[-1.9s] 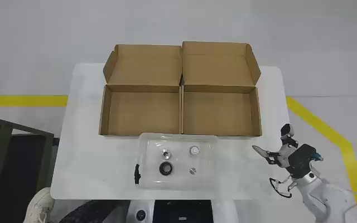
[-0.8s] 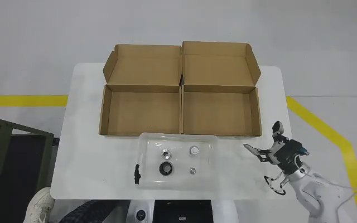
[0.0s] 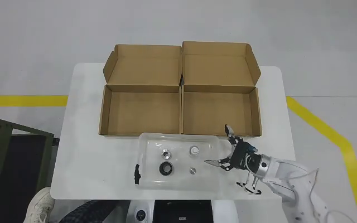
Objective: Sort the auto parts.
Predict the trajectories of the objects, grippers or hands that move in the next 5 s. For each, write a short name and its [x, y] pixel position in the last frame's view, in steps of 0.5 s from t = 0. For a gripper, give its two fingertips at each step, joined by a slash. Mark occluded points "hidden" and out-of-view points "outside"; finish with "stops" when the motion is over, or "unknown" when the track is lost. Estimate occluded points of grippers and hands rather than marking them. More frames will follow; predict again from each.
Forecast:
white spray bottle: [194, 151] [194, 151] [194, 151] [194, 151] [193, 152] [193, 152] [201, 139] [209, 127] [237, 117] [227, 113] [211, 108]
robot's right gripper: [205, 163]/[222, 127] [191, 178]/[202, 138] [187, 179]/[196, 140] [187, 176]/[197, 139] [186, 166]/[194, 140] [186, 157]/[189, 147] [180, 158]/[183, 147] [202, 130]/[206, 119] [238, 117]/[241, 106] [220, 115]/[224, 104] [204, 109]/[211, 101]

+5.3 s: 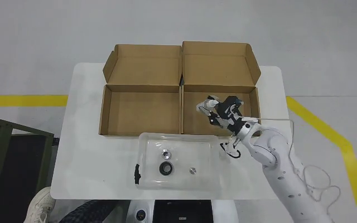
white spray bottle: [206, 105] [203, 106] [199, 107] stops
robot's right gripper: [200, 106]/[206, 99] [195, 105]/[201, 98] [191, 107]/[198, 100] [189, 114]/[212, 89] [187, 140]/[208, 103] [185, 174]/[199, 132] [189, 184]/[197, 144] [190, 186]/[196, 148] [190, 178]/[193, 152] [190, 171]/[190, 163] [186, 165]/[187, 160]

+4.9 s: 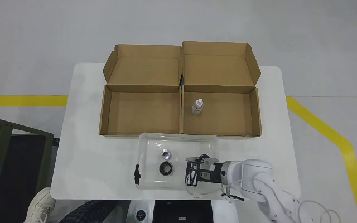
small yellowish vial with silver cap: hidden [185, 157] [190, 140] [200, 127] [202, 127] [204, 119] [214, 112] [210, 110] hidden hidden [209, 111]
robot's right gripper: [187, 167]/[188, 162] [183, 159]/[184, 153] [188, 141]/[190, 135] [201, 130]/[204, 124] [204, 129]/[207, 123] [204, 122]/[207, 116] [210, 112]/[213, 108] [207, 111]/[210, 107] [206, 111]/[208, 108] [203, 114]/[211, 102] [200, 119]/[209, 103]

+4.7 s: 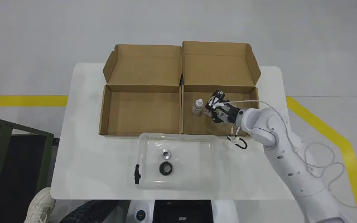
silver metal bushing: [166, 154] [166, 154] [166, 154] [166, 154] [166, 154] [166, 154] [166, 154] hidden hidden [162, 152] [169, 142]
robot's right gripper: [203, 113]/[212, 100] [194, 127]/[203, 109] [172, 155]/[177, 134] [170, 160]/[173, 141] [170, 160]/[173, 142] [169, 160]/[172, 142] [166, 163]/[168, 146] [163, 162]/[166, 146] [161, 159]/[163, 149] [159, 158]/[161, 146] [163, 148]/[167, 135]

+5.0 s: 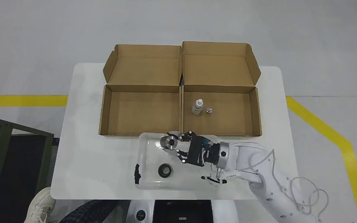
silver metal bushing: [169, 142] [184, 130] [190, 122] [182, 118] [175, 114] [170, 109] [168, 105] hidden hidden hidden [165, 104]
robot's right gripper: [163, 148]/[167, 135] [179, 135]/[184, 121] [188, 128]/[193, 114] [178, 122]/[184, 110] [167, 118]/[173, 108] [164, 112]/[169, 102] [163, 107]/[168, 99] [162, 106]/[167, 98] [160, 107]/[165, 97] [156, 108]/[162, 96] [150, 132]/[155, 115]

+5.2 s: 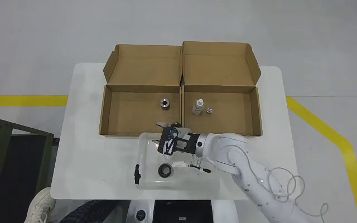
black cylindrical sleeve: [165, 171] [165, 171] [165, 171] [165, 171] [165, 171] [165, 170] [163, 169] [164, 163] [171, 152] [181, 140] [192, 135]
robot's right gripper: [153, 141]/[158, 123] [159, 167]/[163, 148] [162, 179]/[164, 159] [165, 180]/[167, 158] [166, 182]/[167, 158] [163, 182]/[164, 157] [159, 176]/[160, 160] [157, 174]/[158, 156] [159, 163]/[164, 144] [175, 148]/[181, 130] [187, 143]/[193, 125]

